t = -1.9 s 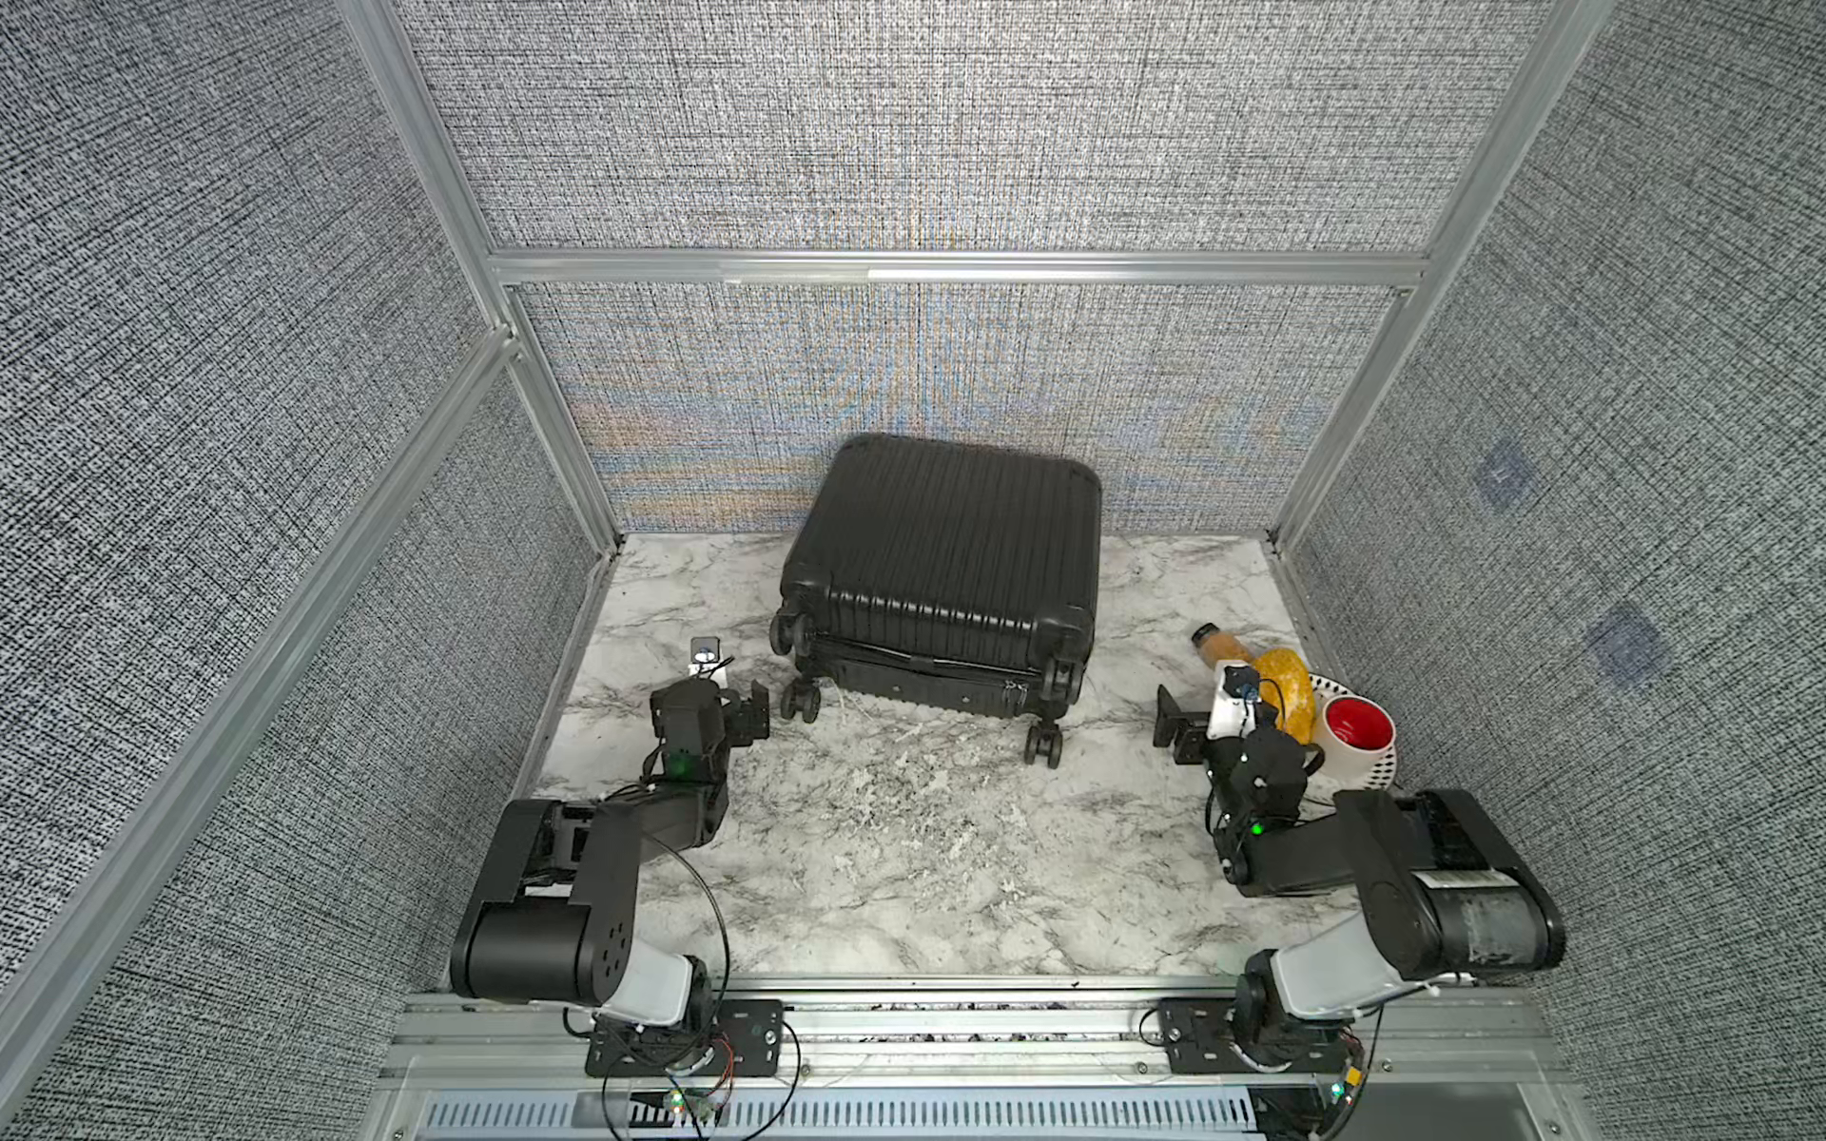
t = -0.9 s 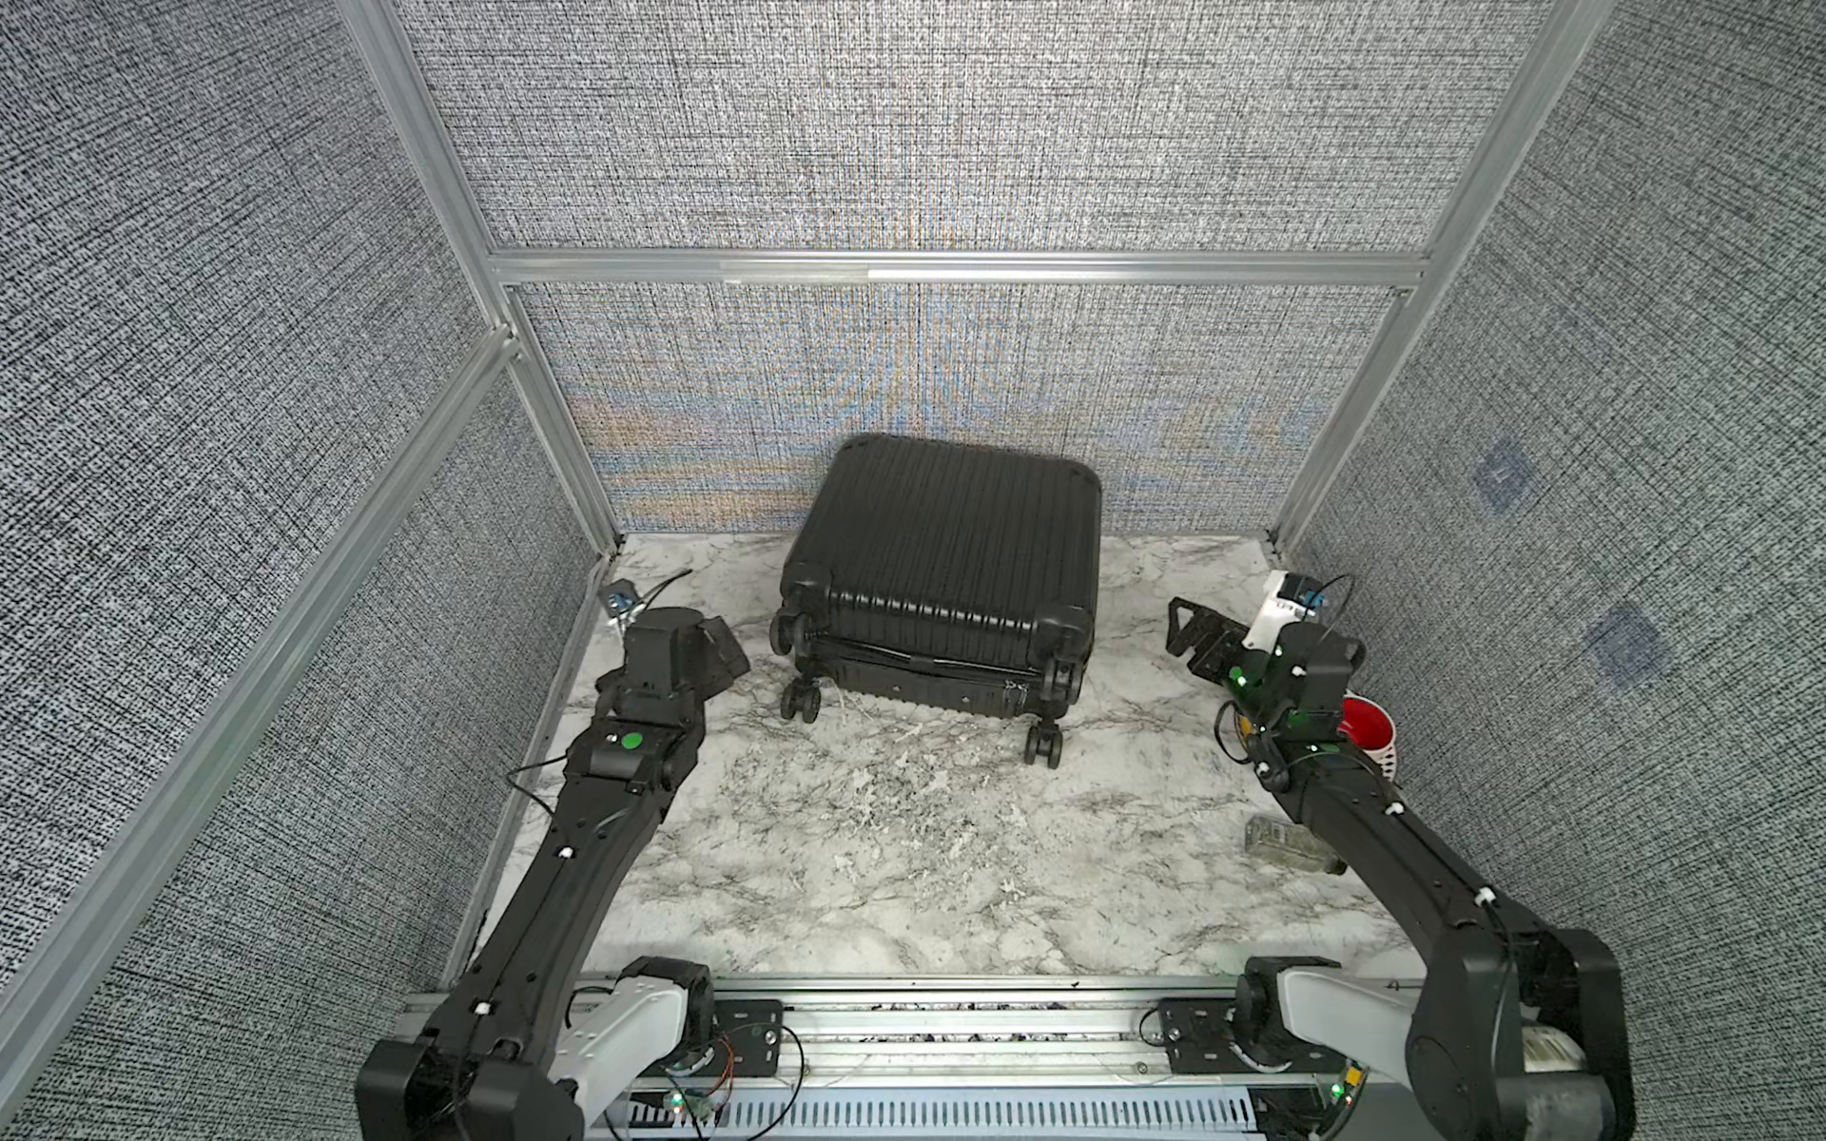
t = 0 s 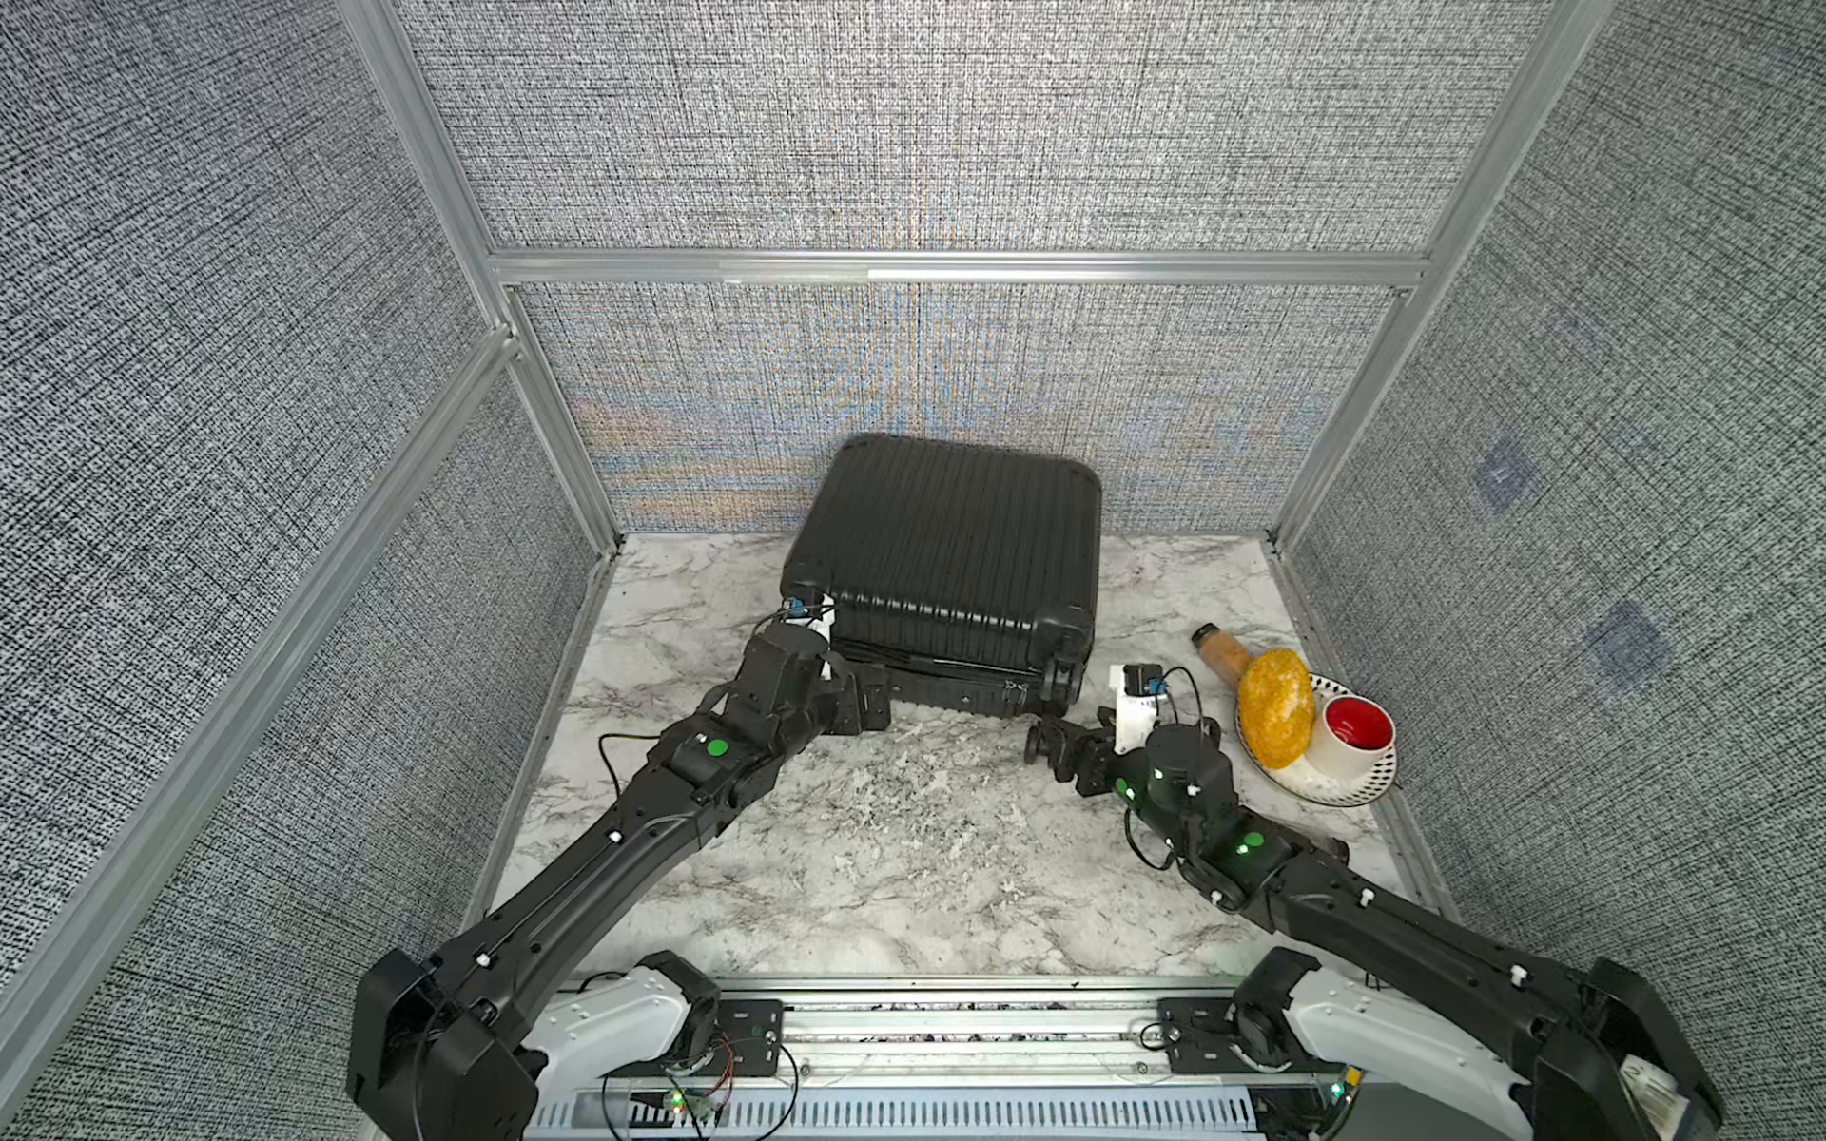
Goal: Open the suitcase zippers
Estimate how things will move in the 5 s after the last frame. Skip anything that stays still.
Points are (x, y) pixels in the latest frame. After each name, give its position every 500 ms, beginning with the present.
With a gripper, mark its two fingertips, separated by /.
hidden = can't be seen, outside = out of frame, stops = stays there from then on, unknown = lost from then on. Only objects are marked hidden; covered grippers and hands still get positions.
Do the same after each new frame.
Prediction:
black ribbed suitcase: (941, 579) (941, 579) (941, 579) (941, 579) (944, 579) (923, 584) (891, 587) stops
left gripper: (885, 670)/(887, 725) (941, 659)/(941, 713) (869, 629)/(878, 685) (807, 639)/(819, 702) (825, 622)/(827, 680) (809, 643)/(814, 702) (785, 678)/(799, 735) stops
right gripper: (1038, 719)/(1027, 759) (1067, 753)/(1084, 813) (1048, 738)/(1056, 793) (1038, 730)/(1041, 782) (1088, 713)/(1086, 769) (1081, 646)/(1080, 684) (1056, 602)/(1057, 617) (1034, 660)/(1039, 676) (1012, 681)/(1017, 697) (998, 667)/(1004, 681) (991, 666)/(997, 677)

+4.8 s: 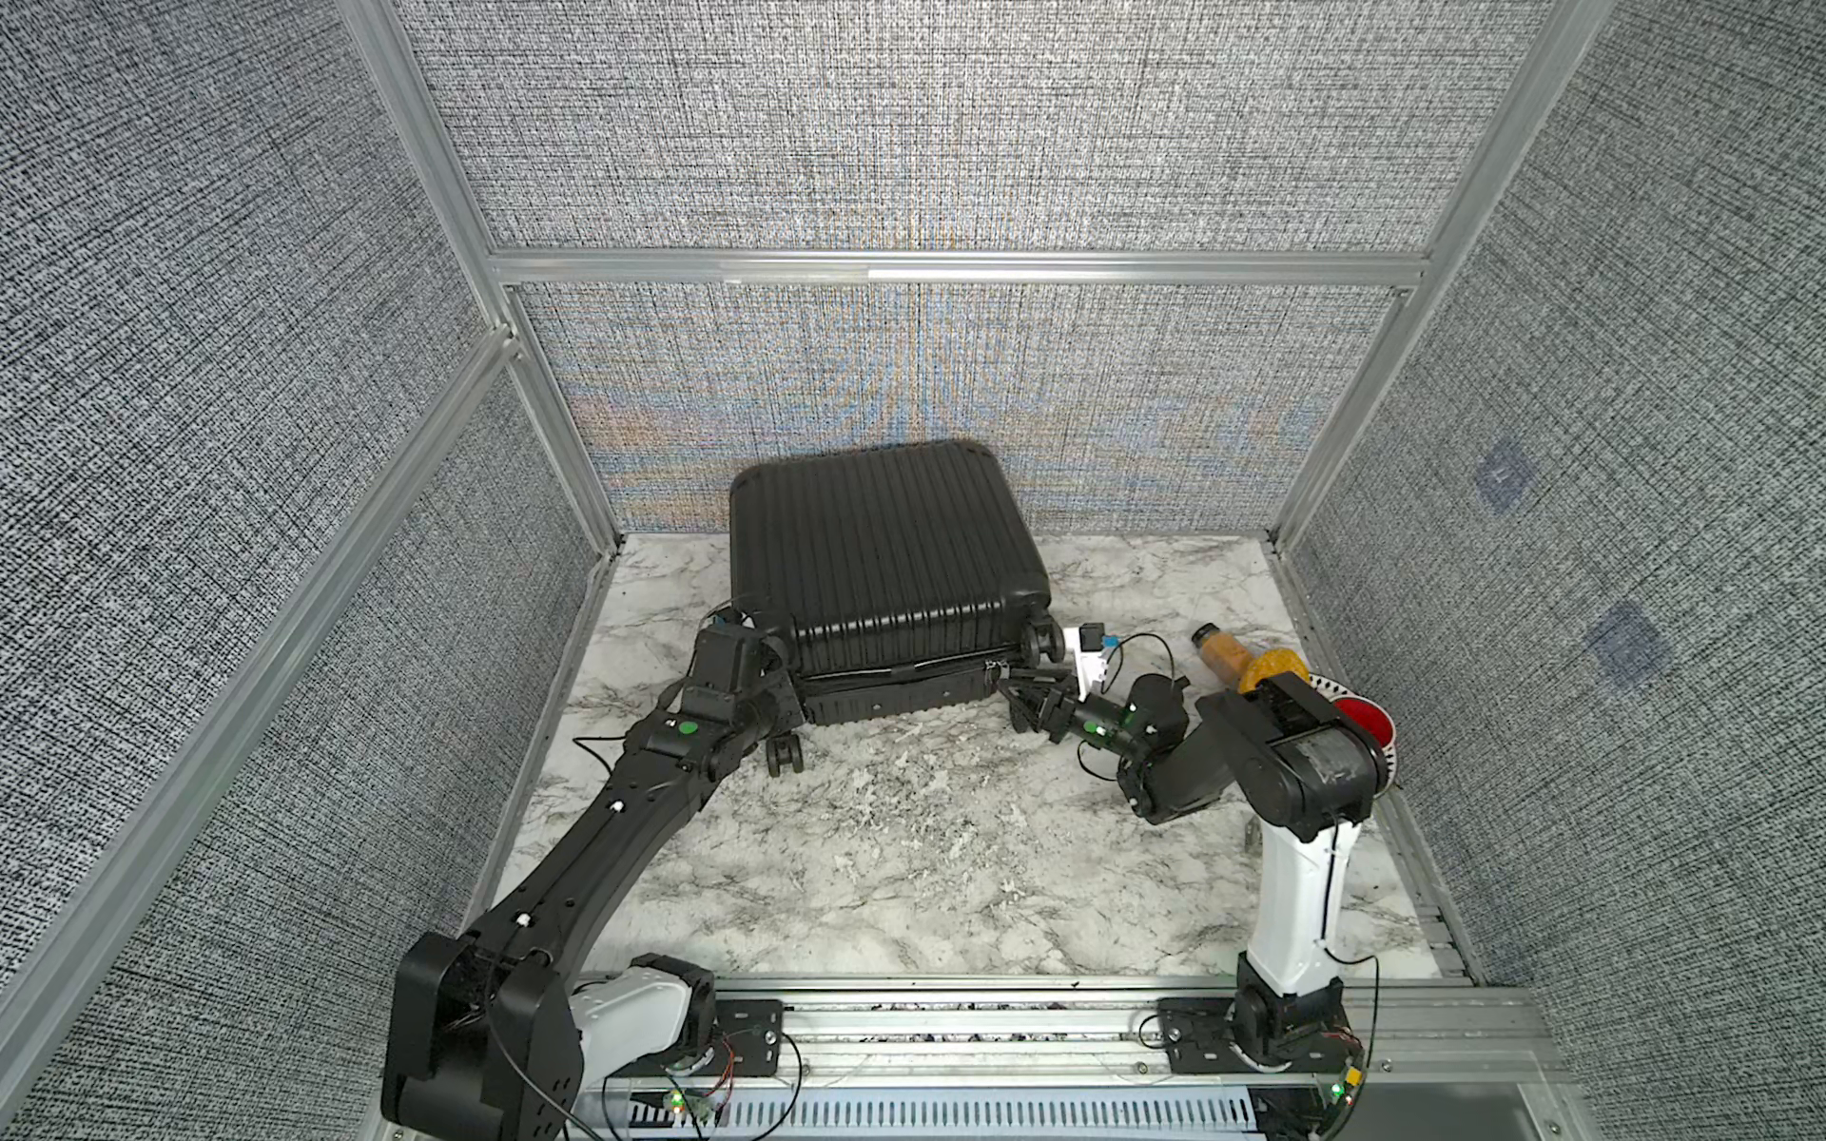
left gripper: (785, 673)/(802, 727) (785, 673)/(802, 727) (785, 673)/(802, 727) (785, 673)/(802, 727) (785, 671)/(797, 727) (783, 668)/(794, 725) (757, 632)/(771, 687) (832, 674)/(834, 734) (973, 727)/(961, 790) (1011, 722)/(987, 779) (987, 741)/(961, 800)
right gripper: (993, 667)/(999, 679) (990, 665)/(995, 676) (987, 665)/(993, 676) (995, 665)/(1000, 676) (1038, 657)/(1041, 666) (1049, 630)/(1052, 639) (1035, 671)/(1038, 679) (1006, 706)/(1008, 714) (1000, 710)/(1003, 719) (1005, 709)/(1008, 717) (1028, 680)/(1029, 689)

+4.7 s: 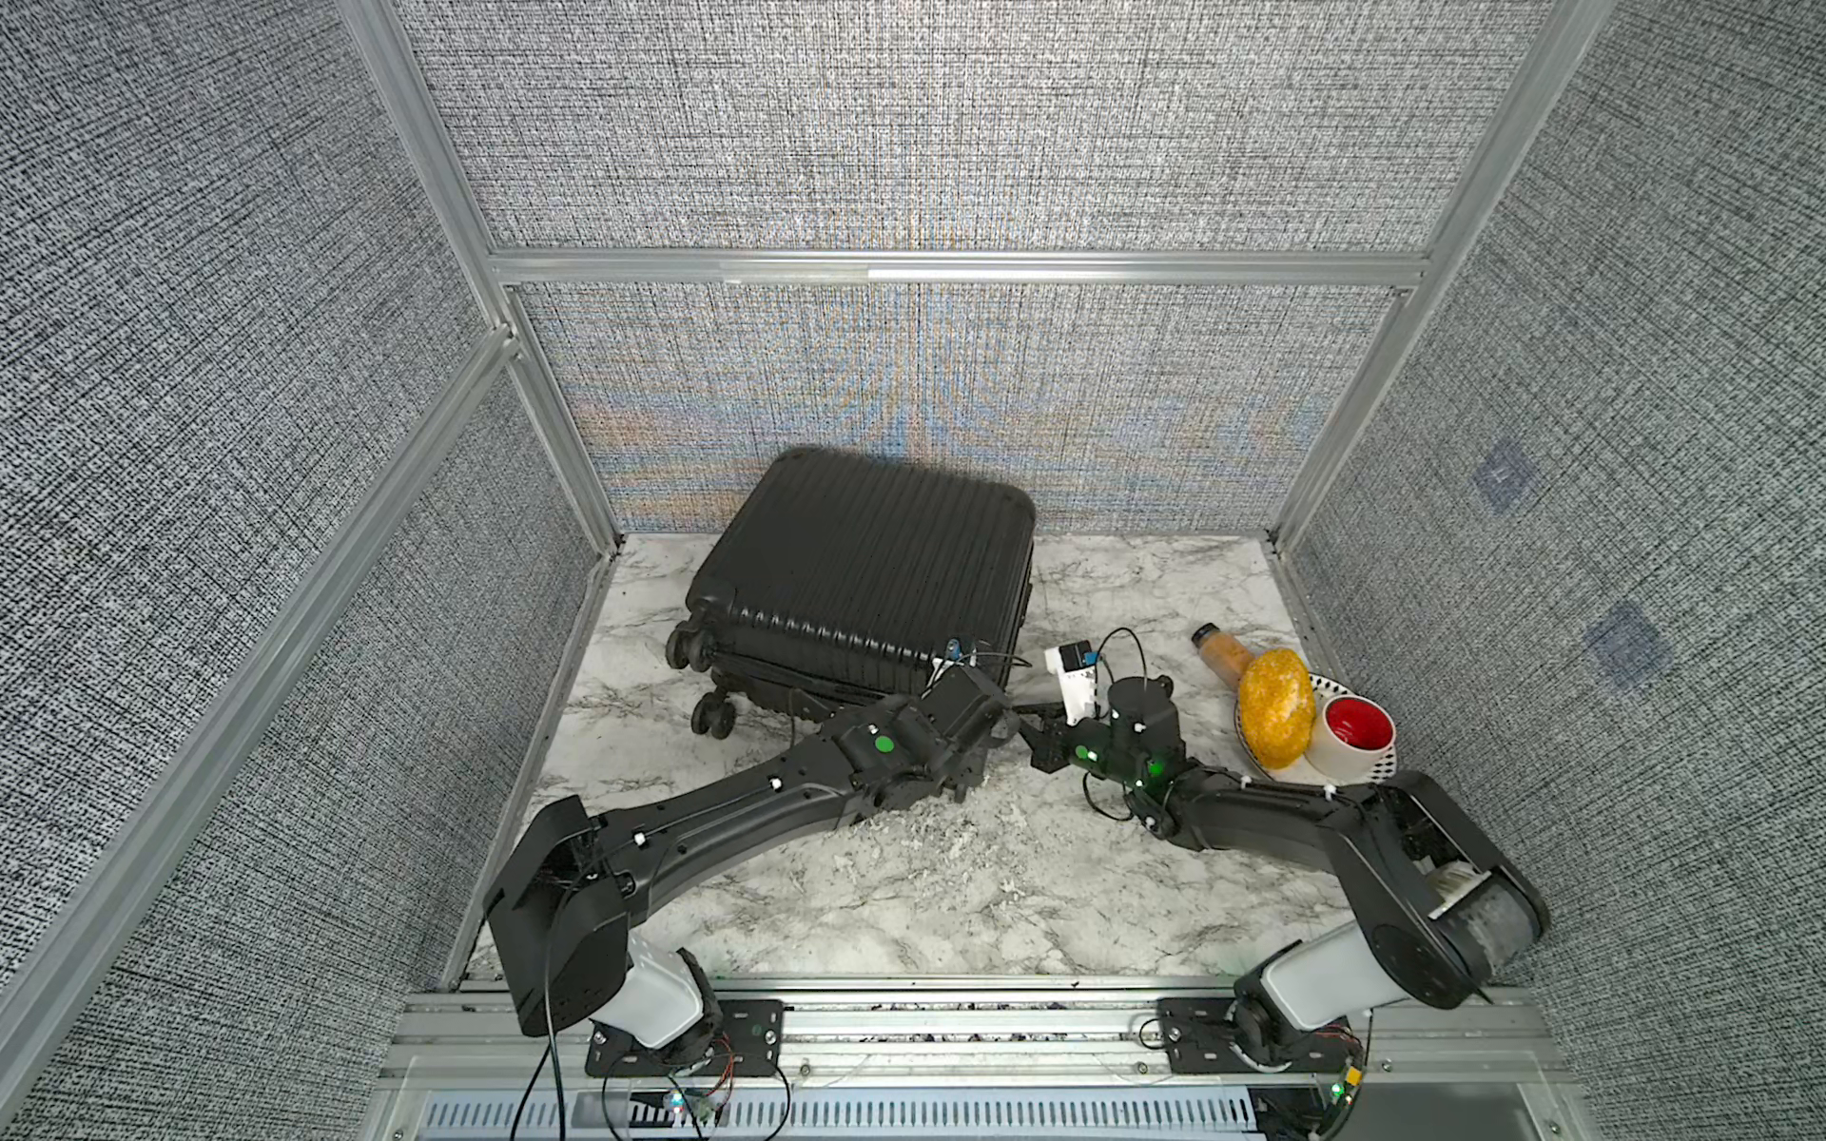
black ribbed suitcase: (864, 596) (882, 599) (890, 603) (912, 605) (941, 597) stops
left gripper: (1013, 719)/(981, 773) (970, 756)/(947, 819) (947, 764)/(924, 827) (922, 754)/(906, 819) (877, 696)/(875, 762) (819, 663)/(829, 725) (806, 648)/(804, 710) stops
right gripper: (1007, 707)/(1010, 716) (1041, 662)/(1041, 670) (1067, 632)/(1067, 640) (1091, 637)/(1093, 646) (1074, 688)/(1077, 697) (1040, 724)/(1043, 732) (1030, 730)/(1033, 739) (1033, 731)/(1036, 740) (1057, 732)/(1060, 741) (1096, 719)/(1099, 727) (1098, 673)/(1101, 682)

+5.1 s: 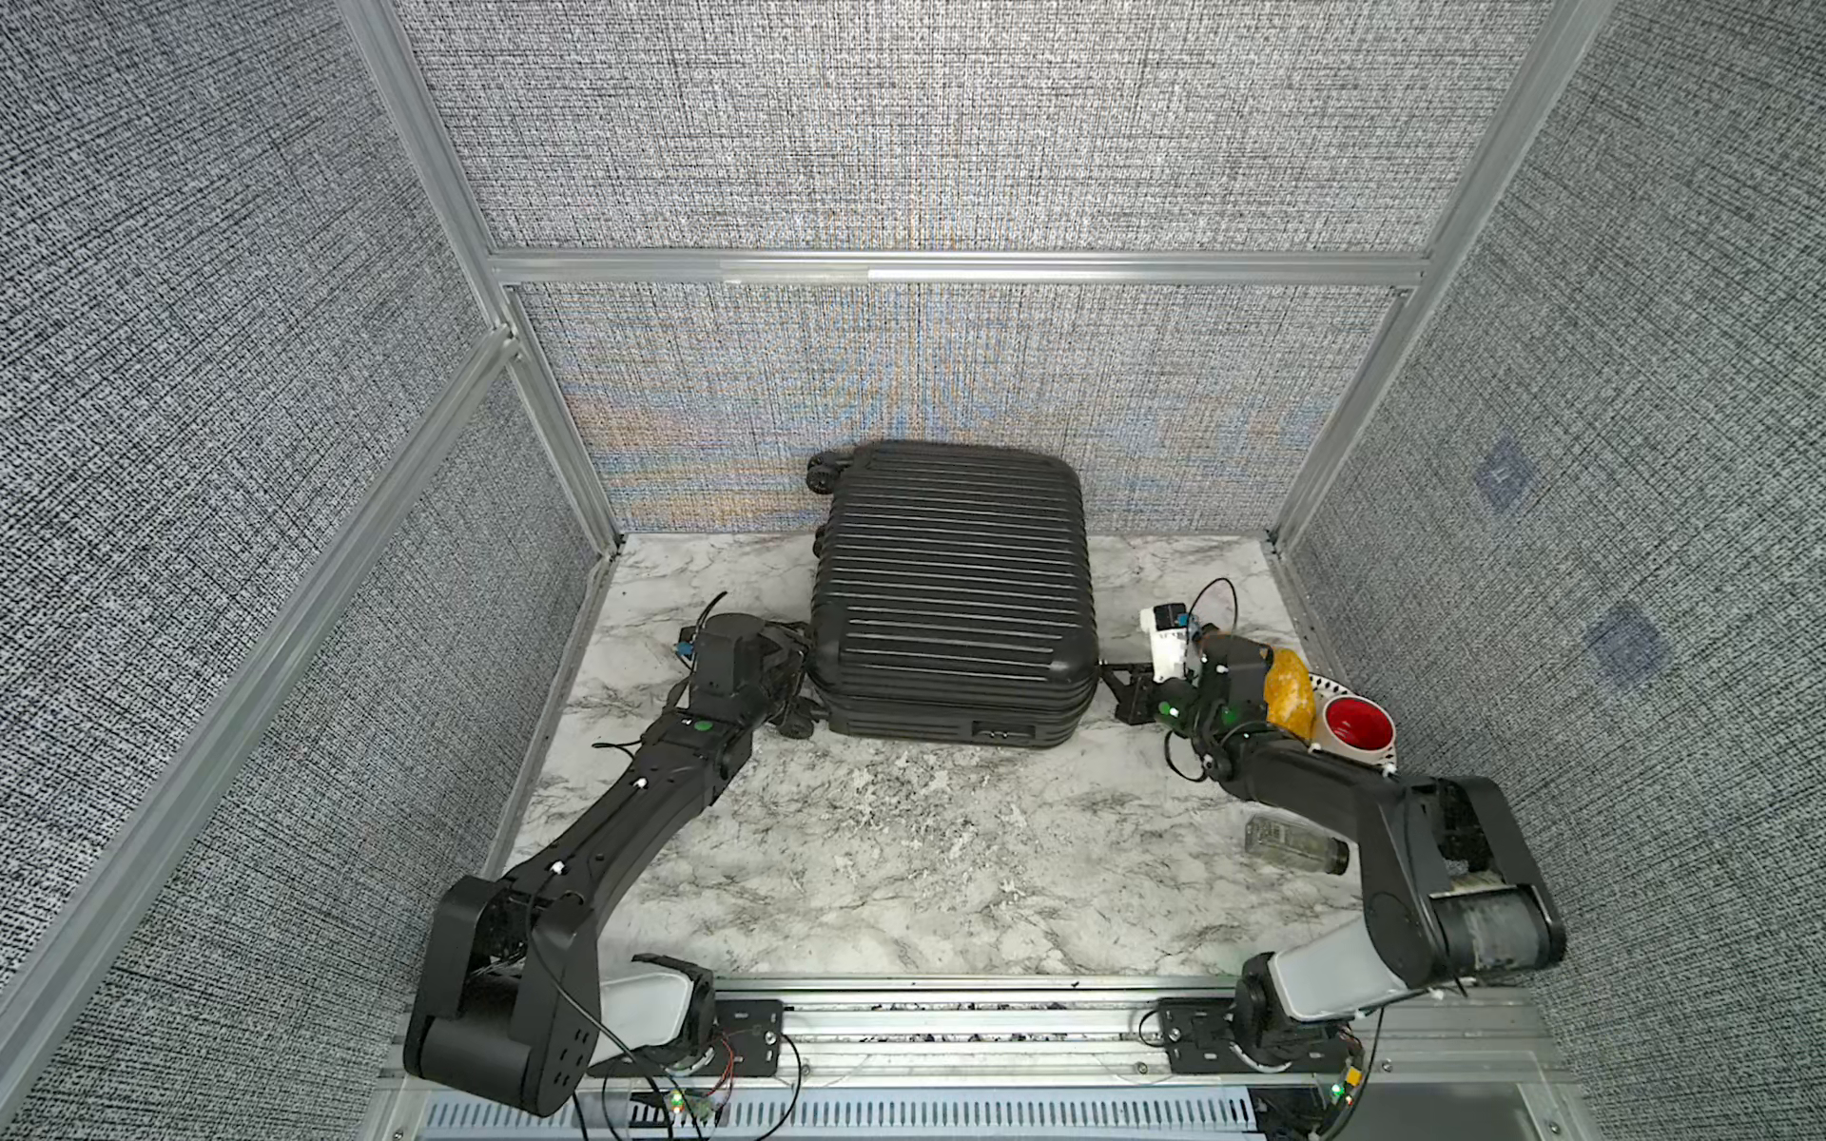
black ribbed suitcase: (950, 593) (930, 596) (916, 616) stops
left gripper: (810, 639)/(796, 699) (779, 619)/(756, 682) (756, 605)/(719, 662) (860, 692)/(863, 752) (905, 709)/(919, 767) (902, 695)/(919, 747) (912, 687)/(926, 736) (904, 687)/(913, 736) (892, 694)/(897, 742) (865, 698)/(870, 748) (794, 714)/(773, 764)
right gripper: (1099, 667)/(1101, 676) (1073, 679)/(1076, 687) (1021, 742)/(1024, 750) (1008, 748)/(1011, 757) (1004, 750)/(1007, 759) (1005, 750)/(1007, 759) (1009, 751)/(1012, 760) (1036, 722)/(1036, 730) (1064, 661)/(1064, 669) (1081, 623)/(1081, 632) (1079, 635)/(1079, 644)

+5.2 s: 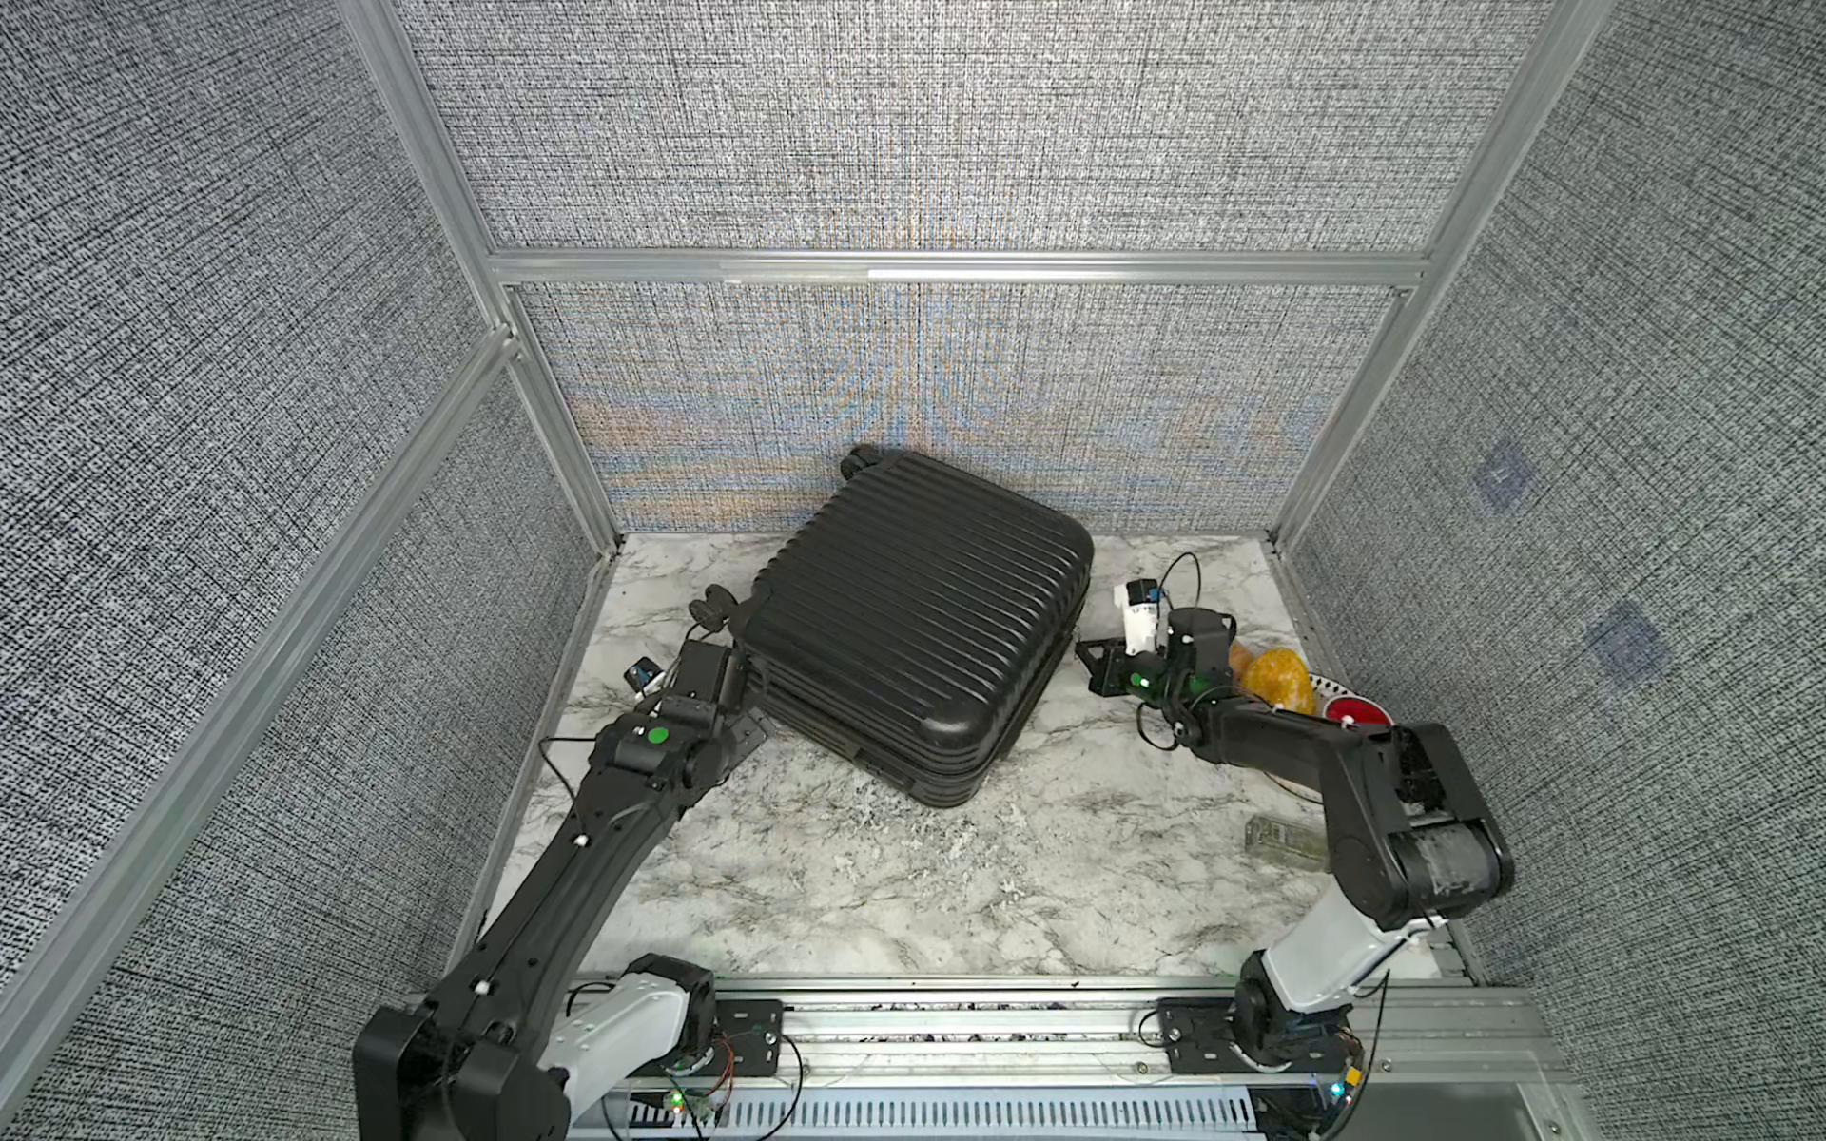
black ribbed suitcase: (916, 619) (939, 628) (966, 610) (979, 602) (979, 602) (978, 601) (976, 599) (968, 596) (967, 596) (957, 604) (942, 598)
left gripper: (765, 722)/(730, 770) (770, 625)/(739, 673) (798, 601)/(803, 652) (874, 626)/(884, 690) (898, 620)/(903, 683) (901, 611)/(907, 674) (899, 602)/(907, 665) (896, 599)/(905, 662) (907, 652)/(907, 715) (945, 722)/(933, 778) (892, 676)/(890, 727)
right gripper: (1076, 645)/(1076, 653) (1073, 702)/(1076, 710) (1055, 709)/(1058, 718) (1047, 713)/(1050, 722) (1047, 713)/(1050, 722) (1076, 706)/(1079, 715) (1129, 694)/(1132, 703) (1138, 648)/(1141, 656) (1138, 631)/(1139, 640) (1123, 654)/(1125, 663) (1088, 698)/(1091, 706)

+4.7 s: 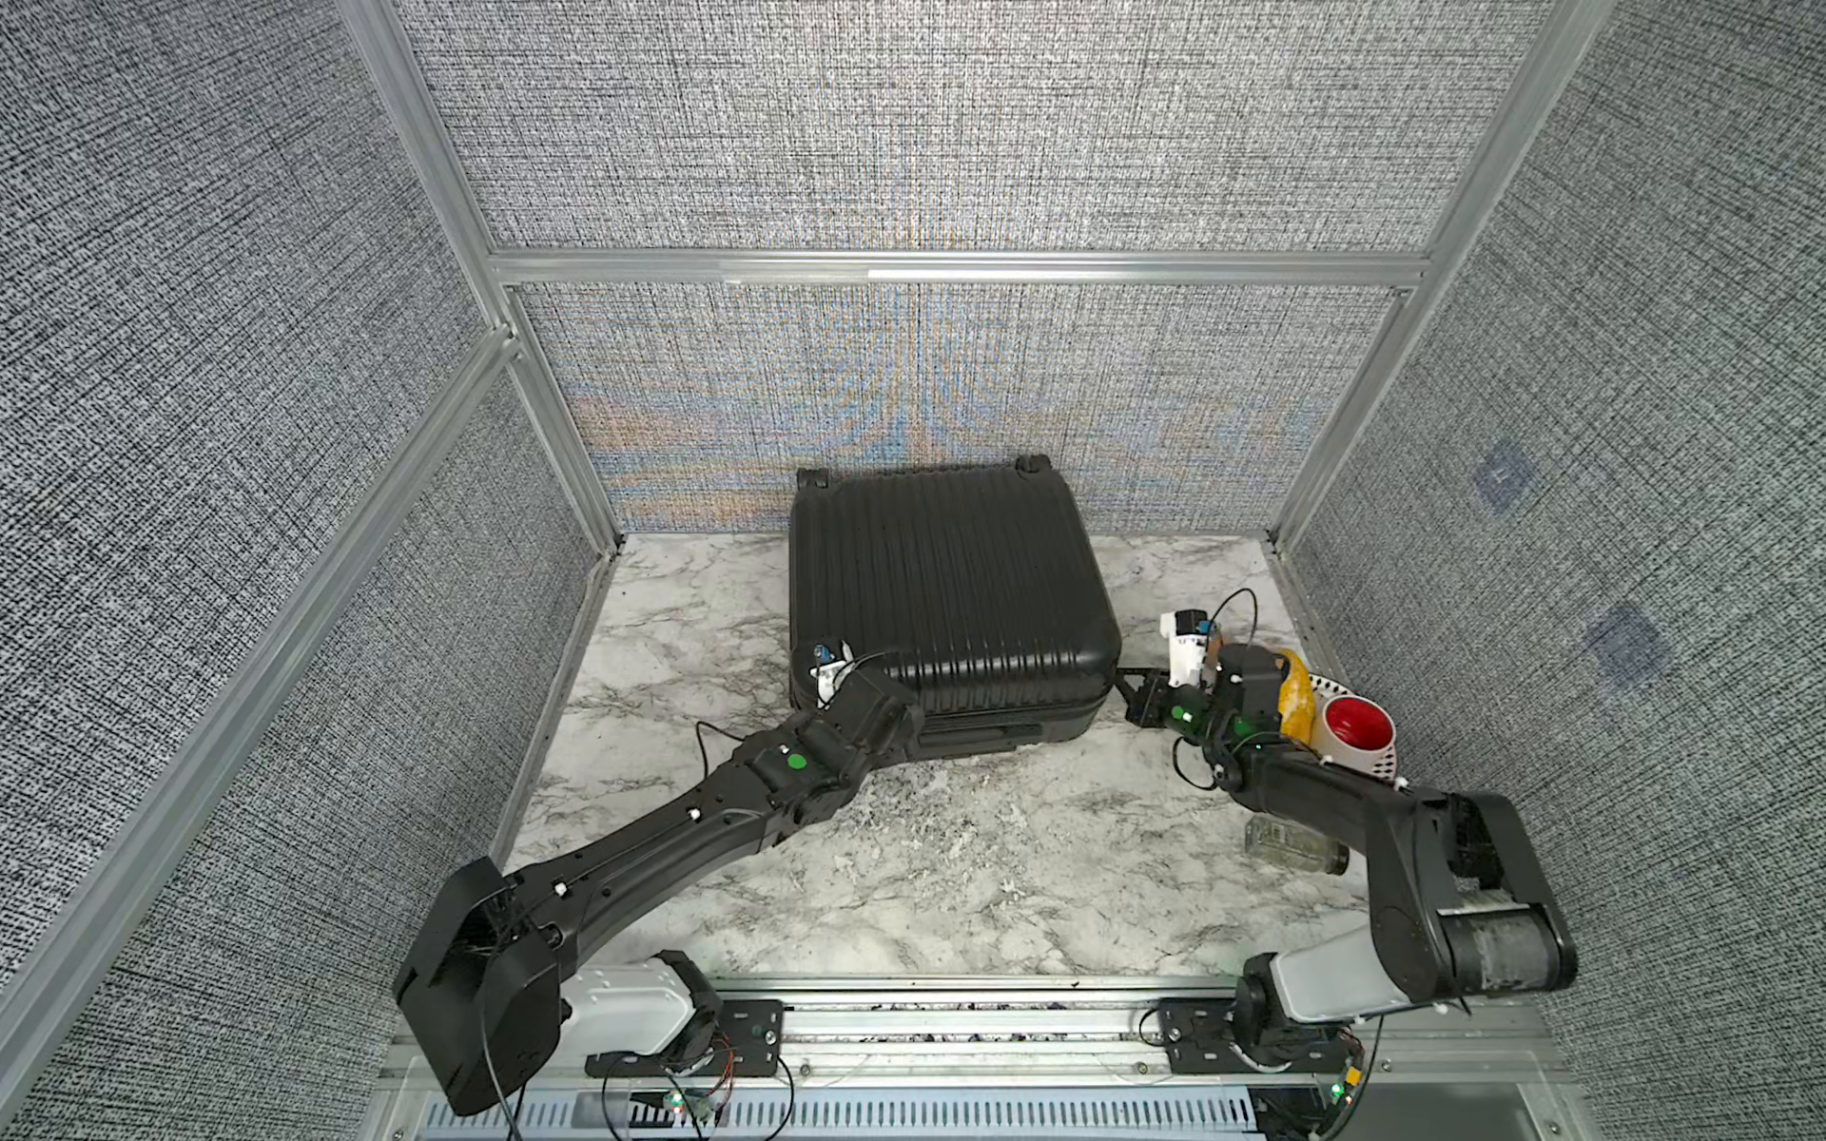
black ribbed suitcase: (950, 608) (936, 590) (924, 593) (916, 596) (907, 616) (907, 616) (907, 618) (907, 619) (897, 631) (888, 642) (886, 645)
left gripper: (927, 702)/(913, 753) (862, 653)/(870, 705) (825, 650)/(847, 696) (879, 725)/(882, 759) (864, 745)/(862, 790) (870, 739)/(867, 782) (865, 740)/(859, 789) (859, 742)/(850, 796) (838, 760)/(814, 818) (814, 774)/(780, 833) (787, 764)/(750, 820)
right gripper: (1113, 670)/(1116, 679) (1067, 722)/(1070, 730) (1038, 739)/(1041, 747) (1027, 742)/(1030, 750) (999, 784)/(1001, 793) (999, 784)/(1001, 793) (1001, 784)/(1004, 793) (1004, 784)/(1007, 793) (1027, 748)/(1029, 757) (1054, 704)/(1056, 713) (1077, 669)/(1078, 677)

